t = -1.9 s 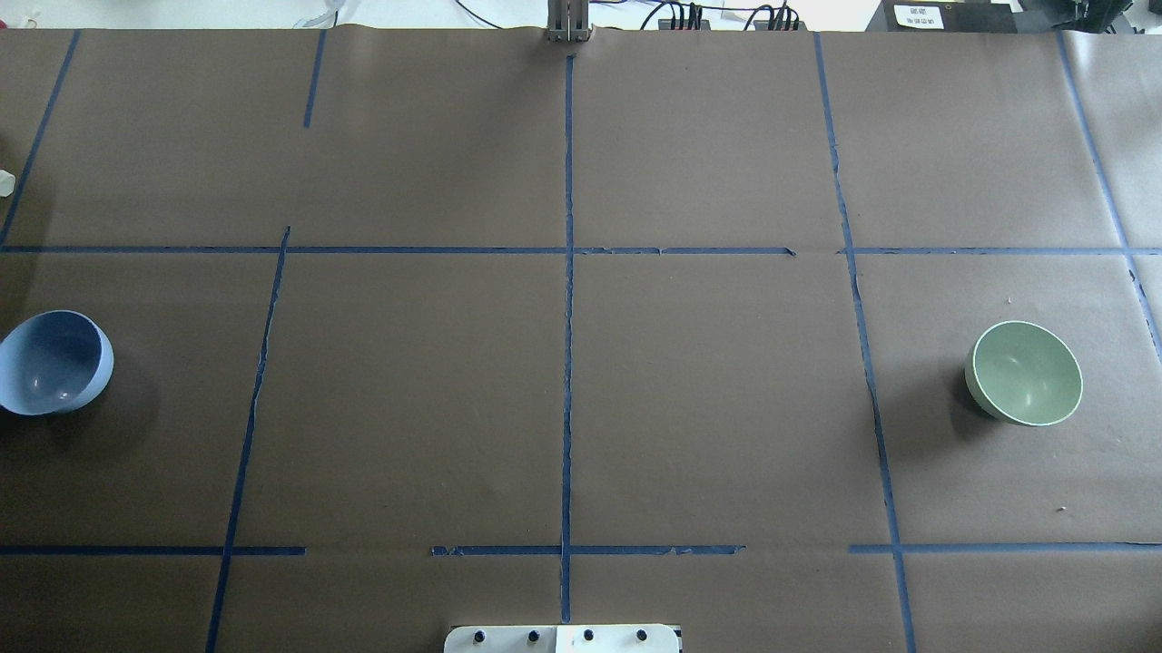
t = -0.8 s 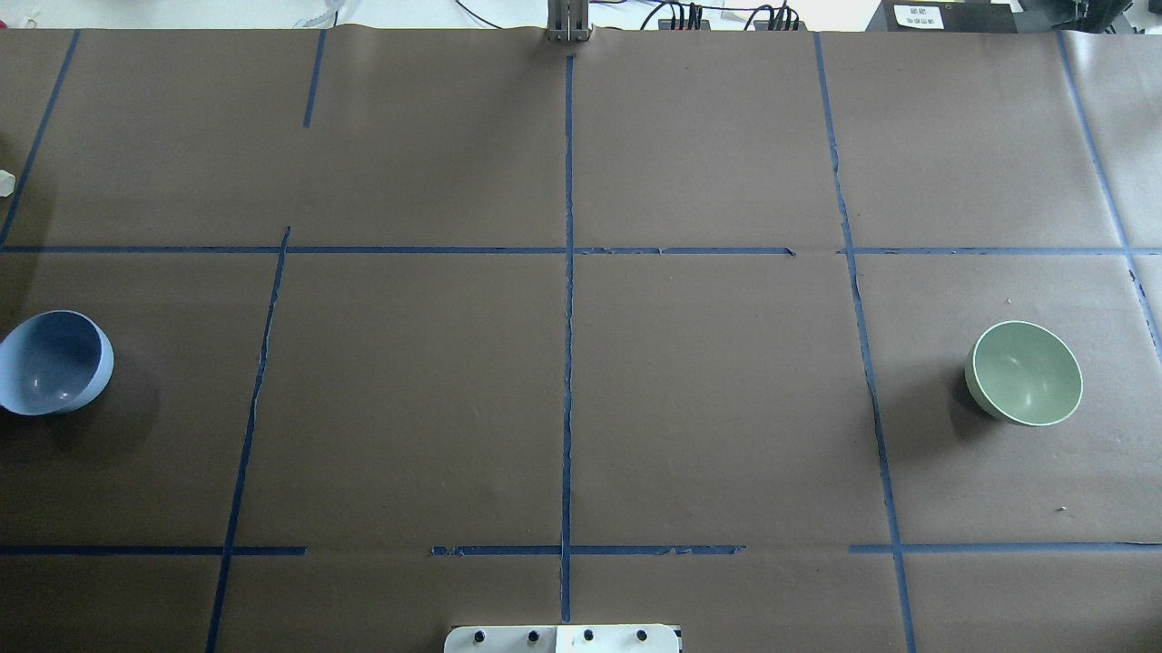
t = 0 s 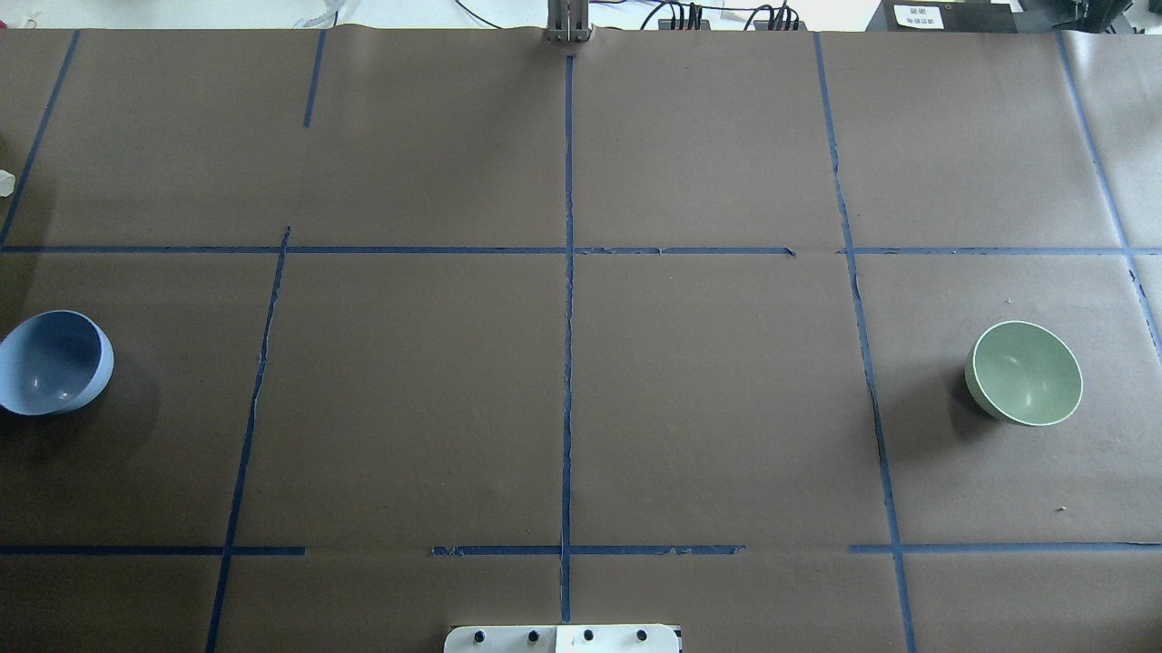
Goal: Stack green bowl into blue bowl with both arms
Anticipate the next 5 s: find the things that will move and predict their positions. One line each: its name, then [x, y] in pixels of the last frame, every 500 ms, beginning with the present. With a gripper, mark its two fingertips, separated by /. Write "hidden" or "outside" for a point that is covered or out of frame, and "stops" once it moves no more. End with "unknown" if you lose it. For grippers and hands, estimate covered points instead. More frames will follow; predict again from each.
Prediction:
blue bowl: [54, 363] [54, 363] [70, 351] [146, 313] [327, 261] [479, 276] [555, 323] [561, 341] stops
robot's left gripper: outside outside/[28, 326] [39, 314]/[71, 315] [104, 280]/[107, 280] [271, 211]/[274, 210] [475, 266]/[478, 265] [518, 311]/[521, 310] [522, 322]/[526, 322] [502, 324]/[535, 319] [370, 271]/[438, 277] [86, 202]/[152, 228]
robot's right gripper: outside outside outside outside outside outside outside outside outside outside [1158, 286]/outside

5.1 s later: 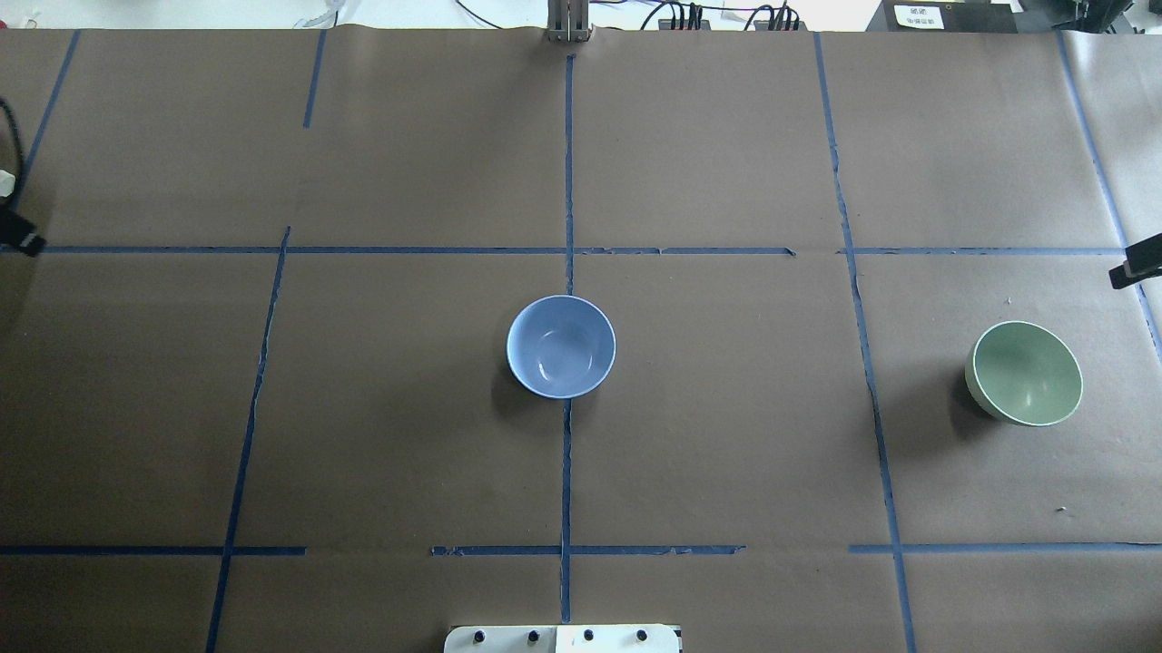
green bowl: [1024, 374] [1024, 374] [1024, 374] [1024, 374] [1019, 371] [976, 345] [933, 319] [760, 311] [602, 311] [574, 331] [550, 346]
robot's left gripper: outside/[46, 219] outside outside outside outside outside outside stops
robot's right gripper: [1118, 282]/outside [1058, 291]/[1129, 296] [1053, 311]/[1121, 316] [1051, 343]/[1112, 347] [1028, 373]/[1085, 374] [1037, 377]/[1050, 377] [979, 336]/[981, 336] [795, 284]/[798, 285] [645, 339]/[648, 340] [602, 365]/[609, 368] [596, 365]/[603, 368]

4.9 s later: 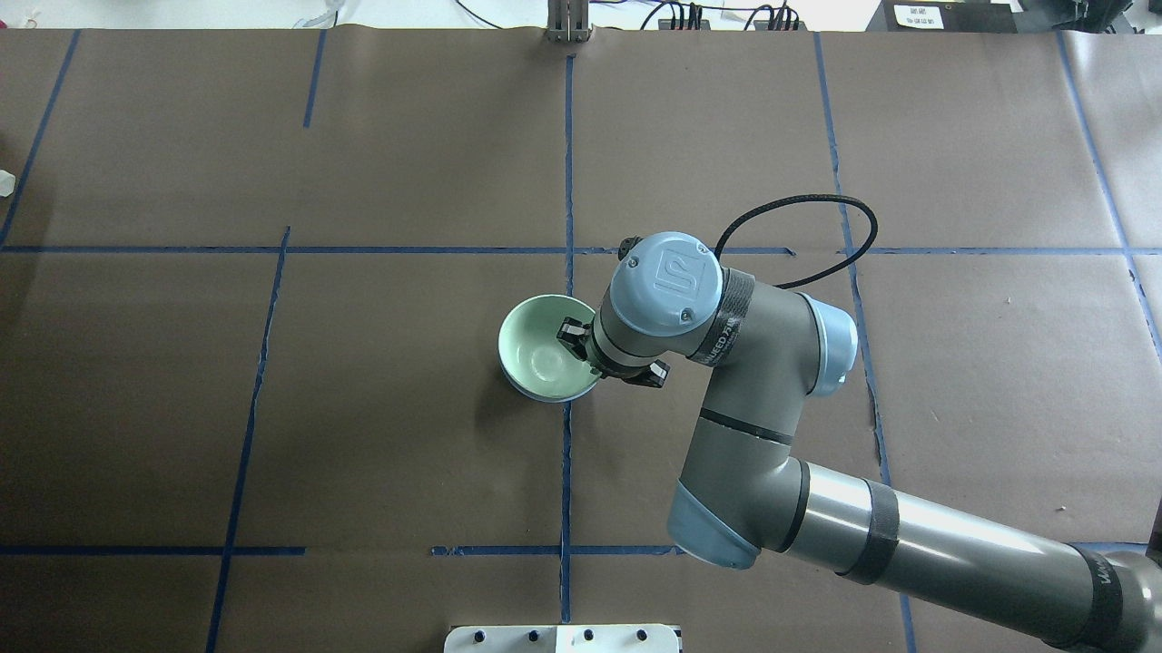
robot's right gripper: [597, 366]/[604, 369] [588, 344]/[629, 362] [660, 293]/[736, 310] [951, 217]/[1027, 212] outside outside stops

